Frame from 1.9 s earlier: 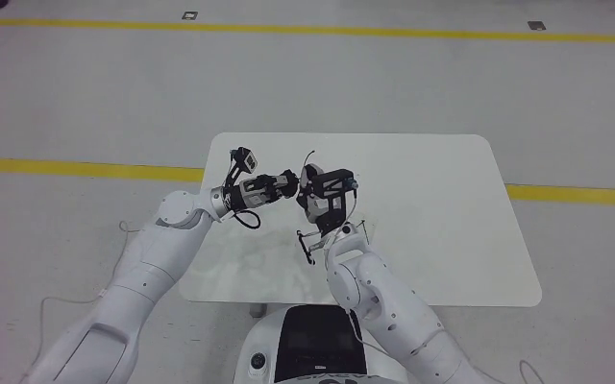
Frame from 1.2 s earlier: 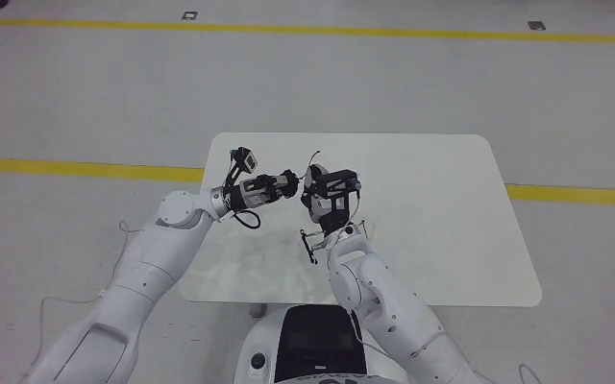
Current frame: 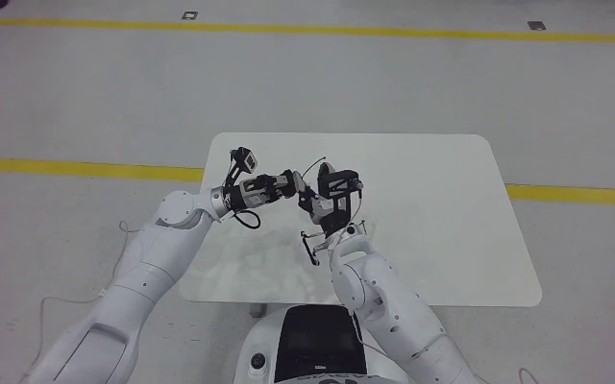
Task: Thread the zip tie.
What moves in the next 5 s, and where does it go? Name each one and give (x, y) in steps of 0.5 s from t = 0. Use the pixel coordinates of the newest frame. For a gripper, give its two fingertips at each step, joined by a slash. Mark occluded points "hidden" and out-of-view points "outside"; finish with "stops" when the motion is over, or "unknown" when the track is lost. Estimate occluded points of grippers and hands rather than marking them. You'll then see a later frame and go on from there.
robot's right gripper: (293, 173)/(321, 166) (300, 167)/(310, 165) (304, 166)/(304, 166) (302, 166)/(304, 165) (302, 167)/(305, 166) (303, 170)/(307, 169) (301, 169)/(306, 168) (303, 165)/(303, 165) (304, 166)/(304, 166) (288, 186)/(339, 169) (295, 190)/(355, 168)

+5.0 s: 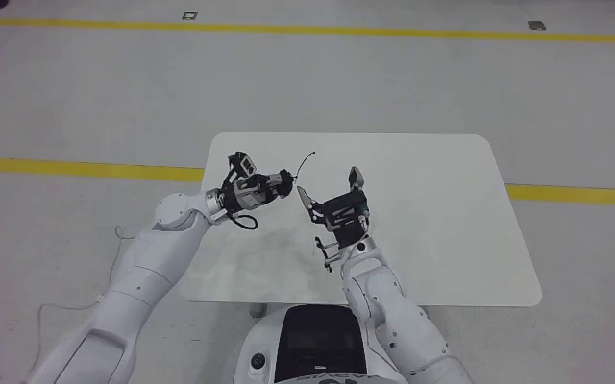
long black zip tie: (302, 164) (293, 163) (291, 162) (279, 156) (274, 153) stops
short black zip tie head piece: (293, 178) (285, 176) (283, 176) (273, 172) (268, 169) stops
robot's left gripper: (292, 178)/(292, 177) (283, 177)/(282, 176) (283, 177)/(282, 176) (274, 174)/(273, 174) (268, 169)/(267, 169) stops
robot's right gripper: (295, 190)/(355, 168) (294, 195)/(353, 168) (294, 196)/(353, 168) (294, 196)/(353, 168) (294, 196)/(353, 168) (263, 212)/(315, 173) (257, 213)/(309, 172) (262, 204)/(315, 165) (258, 202)/(311, 162) (263, 187)/(289, 166) (263, 183)/(276, 172)

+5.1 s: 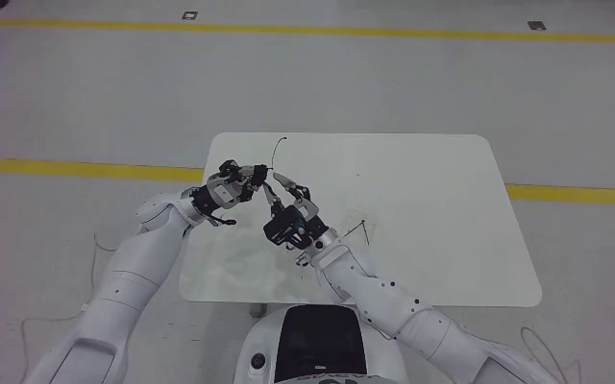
long black zip tie: (274, 153) (274, 156) (273, 160) (273, 164) (274, 166) (274, 168) (275, 170) (276, 172) stops
robot's right gripper: (263, 181)/(276, 171) (271, 173)/(273, 172) (277, 172)/(277, 172) (281, 173)/(281, 172) (282, 174)/(283, 174) (283, 175)/(283, 175) stops

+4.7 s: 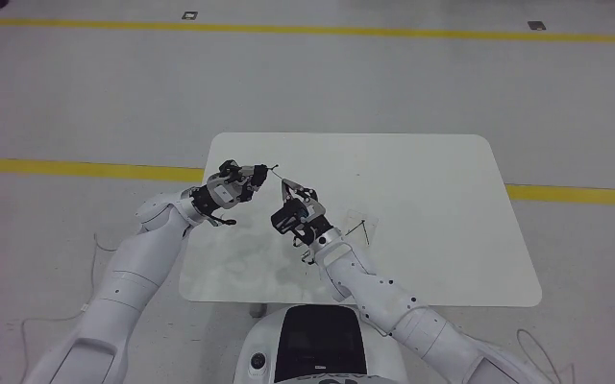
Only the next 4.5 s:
long black zip tie: (278, 175) (278, 176) (279, 178) (279, 178) (282, 177) (284, 176) (283, 178) (283, 187) (283, 196) (283, 196)
short black zip tie head piece: (268, 169) (268, 169) (267, 170) (267, 170) (268, 169) (269, 168) (266, 170) (263, 177) (262, 184) (262, 184)
robot's left gripper: (268, 169)/(267, 169) (268, 169)/(267, 169) (268, 169)/(267, 169) (268, 169)/(267, 169) (268, 169)/(267, 169) (268, 169)/(267, 169) (268, 170)/(268, 169) (256, 180)/(256, 180) (259, 188)/(258, 187) (258, 187)/(258, 187)
robot's right gripper: (283, 179)/(283, 178) (282, 180)/(283, 180) (282, 181)/(283, 181) (282, 182)/(283, 181) (286, 181)/(286, 180) (286, 192)/(329, 165) (288, 195)/(336, 165) (307, 192)/(354, 164) (322, 181)/(374, 162) (322, 181)/(374, 162)

